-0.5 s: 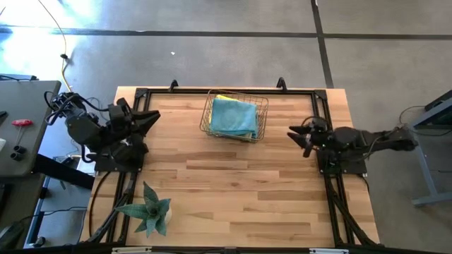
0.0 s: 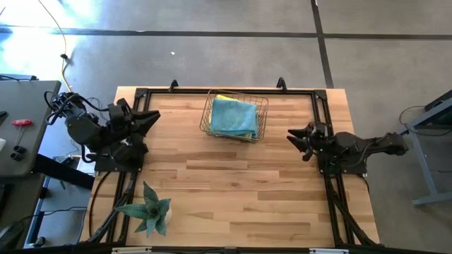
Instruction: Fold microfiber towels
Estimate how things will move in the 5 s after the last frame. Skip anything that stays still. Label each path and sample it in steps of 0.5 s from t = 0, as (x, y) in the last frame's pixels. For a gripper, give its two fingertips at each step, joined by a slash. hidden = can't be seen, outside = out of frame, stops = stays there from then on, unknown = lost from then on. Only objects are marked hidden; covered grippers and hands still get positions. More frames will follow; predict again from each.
robot's left gripper: (161, 113)/(162, 115) (164, 117)/(164, 119) (193, 145)/(194, 146) (181, 110)/(181, 110) (173, 105)/(173, 105) (161, 105)/(161, 105) (169, 111)/(169, 111) stops

